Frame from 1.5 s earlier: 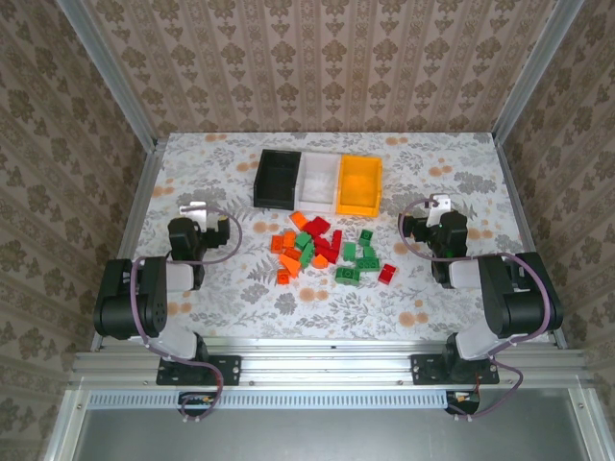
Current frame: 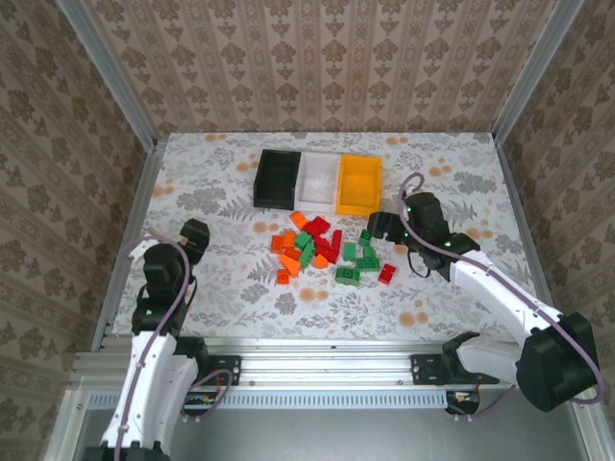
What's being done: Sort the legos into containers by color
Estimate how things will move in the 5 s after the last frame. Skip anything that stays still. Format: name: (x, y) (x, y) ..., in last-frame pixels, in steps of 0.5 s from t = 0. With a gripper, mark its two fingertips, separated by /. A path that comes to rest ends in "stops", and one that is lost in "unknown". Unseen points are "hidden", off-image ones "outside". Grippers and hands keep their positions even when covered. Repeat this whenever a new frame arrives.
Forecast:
small green square brick: (365, 237) hidden (365, 237) hidden hidden hidden hidden (356, 189) stops
robot's left gripper: (181, 249)/(196, 223) (252, 240)/(277, 225) (260, 251)/(284, 237) (260, 256)/(283, 242) (258, 258)/(281, 245) (256, 258)/(280, 244) (253, 258)/(279, 243) (255, 252)/(280, 238) (263, 266)/(288, 252) stops
robot's right gripper: (374, 220)/(400, 224) (355, 233)/(383, 230) (355, 227)/(377, 229) (361, 229)/(379, 233) (361, 230)/(370, 232) (355, 209)/(364, 210) (354, 173)/(363, 173) (352, 176)/(369, 176) (360, 238)/(374, 237) (346, 248)/(359, 247) (340, 246)/(356, 245)

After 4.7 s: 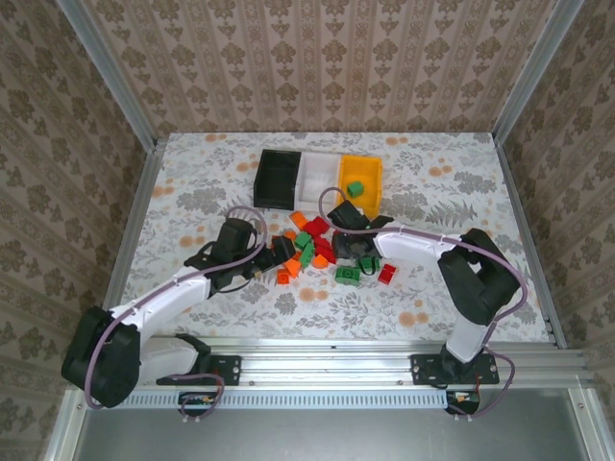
robot's left gripper: (267, 263)/(292, 250) (265, 263)/(290, 250) (265, 264)/(290, 251) (265, 262)/(290, 250) (262, 263)/(288, 250) (264, 262)/(290, 250) (274, 268)/(301, 259) stops
robot's right gripper: (341, 248)/(357, 246) (340, 245)/(357, 244) (344, 247)/(355, 246) (351, 205)/(362, 205) (350, 179)/(365, 178) (357, 194)/(377, 192) (365, 250)/(387, 252) (367, 252)/(378, 253) (361, 239)/(370, 239) (354, 173)/(364, 173) (354, 175)/(370, 174)

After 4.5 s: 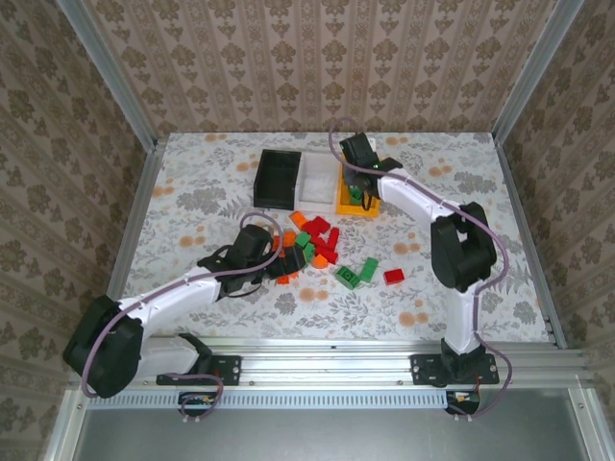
large green brick: (348, 278) (348, 278) (348, 278) (348, 278) hidden hidden hidden (354, 184) hidden (361, 179) (361, 179)
robot's left gripper: (272, 269)/(300, 259) (272, 267)/(300, 259) (266, 261)/(294, 251) (269, 259)/(292, 248) (269, 258)/(291, 247) (269, 258)/(291, 247) (270, 262)/(293, 251) (271, 258)/(294, 248) (271, 259)/(295, 248) (282, 265)/(307, 259) (281, 264)/(307, 258)
robot's right gripper: (354, 173)/(364, 173) (354, 175)/(370, 175) (343, 215)/(362, 210) (333, 274)/(353, 263) (337, 276)/(348, 269) (337, 273)/(347, 267) (349, 192)/(361, 189) (349, 165)/(361, 163) (354, 180)/(371, 178) (366, 264)/(388, 264) (360, 272)/(380, 272)

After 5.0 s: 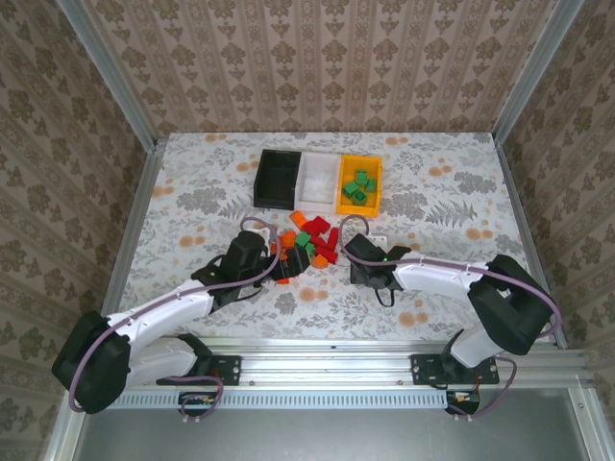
robot's left gripper: (281, 264)/(307, 257) (280, 263)/(306, 258) (278, 264)/(305, 259) (270, 258)/(298, 250) (266, 261)/(294, 253) (263, 258)/(292, 250) (246, 263)/(271, 252) (265, 275)/(290, 272) (278, 267)/(297, 267) (271, 270)/(296, 271) (273, 276)/(293, 279)
robot's right gripper: (360, 272)/(380, 272) (356, 271)/(376, 272) (359, 265)/(370, 265) (357, 198)/(368, 198) (352, 175)/(365, 174) (349, 183)/(364, 181) (304, 240)/(316, 239) (346, 241)/(360, 241) (361, 243)/(375, 244) stops

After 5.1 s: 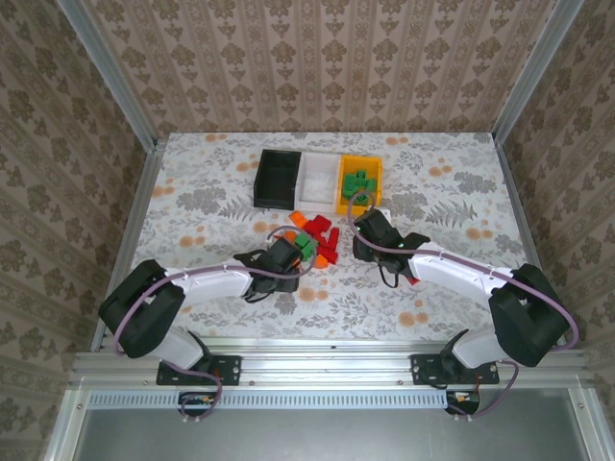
orange rectangular brick: hidden hidden hidden hidden hidden (277, 244) hidden hidden hidden hidden (279, 181)
robot's left gripper: (274, 276)/(292, 278) (278, 273)/(288, 274) (274, 194)/(284, 193) (276, 181)/(286, 180) (269, 183)/(289, 183) (264, 238)/(281, 239) (261, 249)/(277, 249) (259, 247)/(273, 247) (259, 244)/(269, 244) (264, 193)/(274, 193) (270, 172)/(280, 172)

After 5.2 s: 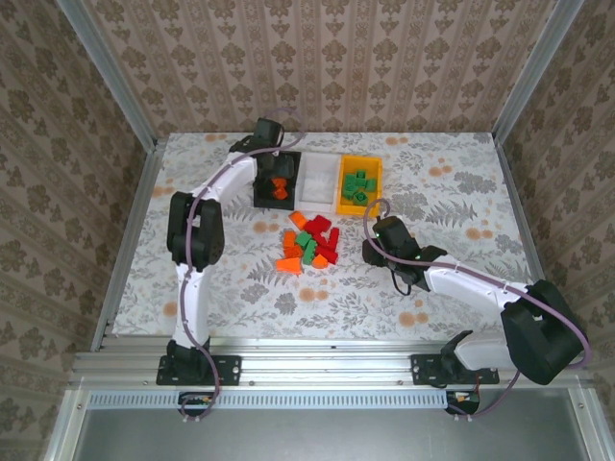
robot's left gripper: (268, 171)/(286, 170) (277, 207)/(300, 210) (269, 257)/(288, 263) (266, 266)/(285, 276) (278, 256)/(294, 266) (287, 262)/(300, 270) (291, 265)/(306, 276) (297, 270)/(305, 275) (293, 262)/(298, 266) (265, 181)/(272, 182) (271, 168)/(279, 170)

